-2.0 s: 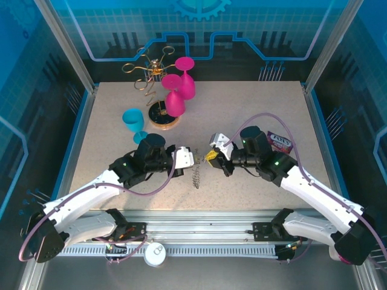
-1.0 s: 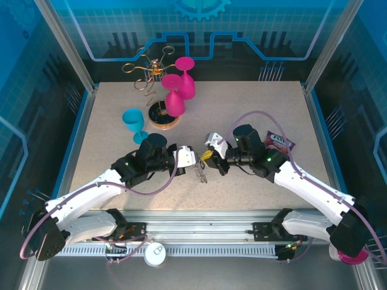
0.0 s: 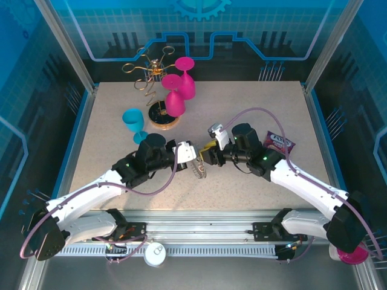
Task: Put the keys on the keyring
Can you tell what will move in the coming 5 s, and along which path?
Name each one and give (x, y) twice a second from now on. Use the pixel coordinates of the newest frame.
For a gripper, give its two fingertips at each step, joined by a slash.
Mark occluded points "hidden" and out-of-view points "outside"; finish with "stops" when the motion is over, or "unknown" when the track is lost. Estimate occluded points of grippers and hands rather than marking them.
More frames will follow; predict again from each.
robot's right gripper: (201, 153)/(205, 148) (209, 157)/(210, 151) (202, 157)/(203, 153) (200, 157)/(200, 156) (198, 156)/(198, 156) (200, 161)/(200, 155) (199, 157)/(199, 157) (199, 154)/(199, 154) (200, 157)/(200, 151) (203, 156)/(205, 148) (202, 151)/(202, 151)

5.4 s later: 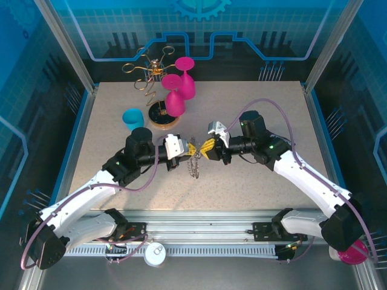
robot's right gripper: (202, 152)/(202, 149) (201, 151)/(201, 146) (200, 149)/(200, 149) (198, 149)/(198, 148) (200, 152)/(200, 149) (199, 153)/(200, 146) (199, 151)/(199, 145) (198, 147)/(198, 146) (199, 146)/(199, 145) (198, 148)/(198, 147) (203, 148)/(204, 139)

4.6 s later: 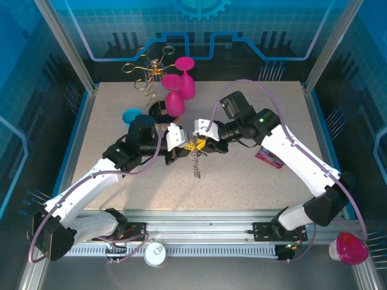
large metal key organizer ring: (195, 157) (196, 156) (193, 147) (193, 148) (193, 149) (194, 149) (194, 149) (192, 149) (195, 150) (197, 152) (199, 154)
key with black tag: (200, 153) (200, 150) (197, 143) (197, 143) (197, 144) (197, 144) (199, 142) (199, 142) (199, 144) (201, 148) (199, 151)
robot's left gripper: (195, 148)/(195, 148) (195, 146)/(195, 146) (192, 139)/(192, 139) (192, 139)/(193, 139) (193, 140)/(193, 140) (193, 140)/(193, 140) (194, 140)/(194, 140) (195, 139)/(195, 139) (197, 141)/(197, 141) (198, 143)/(198, 143) (199, 144)/(199, 144)
robot's right gripper: (199, 148)/(198, 145) (202, 147)/(203, 139) (197, 134)/(201, 130) (195, 139)/(200, 136) (196, 137)/(197, 137) (197, 138)/(197, 138) (200, 137)/(200, 137) (204, 137)/(209, 134) (206, 154)/(209, 144) (204, 145)/(205, 145) (208, 144)/(208, 143)

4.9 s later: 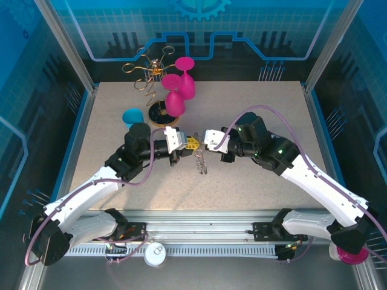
large metal key organizer ring: (200, 154) (198, 153) (199, 152) (199, 153) (198, 154) (198, 157) (199, 161) (199, 163) (199, 165) (200, 168) (198, 169)
key with black tag: (200, 152) (200, 150) (203, 147) (202, 149) (201, 151) (200, 155) (200, 159) (200, 162) (203, 165) (206, 167) (203, 169)
robot's left gripper: (199, 144)/(199, 144) (198, 142)/(198, 142) (198, 141)/(198, 141) (199, 143)/(199, 144) (198, 145)/(198, 145) (197, 142)/(198, 144) (197, 151)/(197, 151) (200, 153)/(200, 153) (199, 156)/(199, 156) (200, 155)/(200, 155) (200, 160)/(200, 160)
robot's right gripper: (208, 144)/(208, 143) (206, 154)/(206, 148) (214, 148)/(216, 137) (202, 145)/(203, 137) (199, 144)/(199, 143) (200, 145)/(200, 145) (199, 151)/(199, 150) (203, 158)/(204, 149) (201, 156)/(201, 155) (202, 155)/(202, 155) (201, 160)/(201, 158)

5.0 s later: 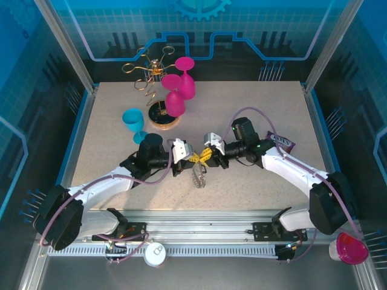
large metal key organizer ring: (198, 169) (200, 166) (198, 164) (204, 168) (202, 168) (200, 167) (191, 159) (206, 166) (211, 166) (205, 162) (204, 162)
key with black tag: (203, 169) (204, 164) (201, 165) (204, 166) (203, 165) (203, 164) (198, 161) (206, 159) stops
robot's left gripper: (200, 160)/(200, 160) (200, 152)/(201, 157) (200, 159)/(200, 159) (203, 160)/(203, 160) (202, 158)/(202, 158) (201, 158)/(201, 158) (201, 154)/(202, 154) (203, 152)/(203, 152) (203, 151)/(203, 152) stops
robot's right gripper: (201, 161)/(201, 158) (202, 156)/(202, 155) (203, 157)/(203, 153) (204, 154)/(204, 147) (208, 161)/(209, 154) (205, 158)/(205, 158) (203, 162)/(203, 160) (210, 157)/(212, 150) (206, 166)/(208, 157) (202, 160)/(205, 151) (201, 163)/(204, 153)

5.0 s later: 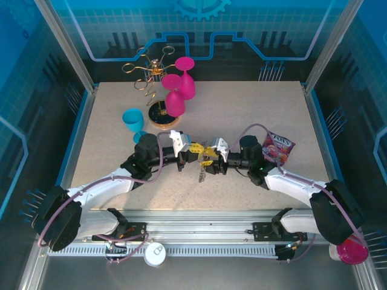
large metal key organizer ring: (204, 162) (201, 158) (203, 160) (203, 162) (202, 164) (203, 166) (204, 166) (197, 165) (180, 164) (192, 158) (215, 161)
key with black tag: (205, 157) (204, 156) (204, 157) (205, 155) (206, 153) (206, 153) (205, 153) (199, 153) (187, 151) hidden hidden
robot's left gripper: (204, 150)/(204, 150) (204, 149)/(204, 149) (204, 149)/(204, 149) (203, 153)/(203, 153) (202, 154)/(202, 155) (202, 155)/(202, 156) (196, 150)/(201, 165) (160, 125)/(179, 137) (132, 126)/(154, 127) (125, 138)/(147, 136) (119, 145)/(141, 141)
robot's right gripper: (201, 163)/(204, 153) (201, 163)/(204, 153) (201, 156)/(202, 156) (209, 157)/(209, 156) (211, 156)/(211, 155) (210, 157)/(211, 157) (209, 157)/(210, 156) (189, 160)/(189, 160) (175, 161)/(175, 160) (210, 151)/(211, 150) (238, 170)/(238, 169)

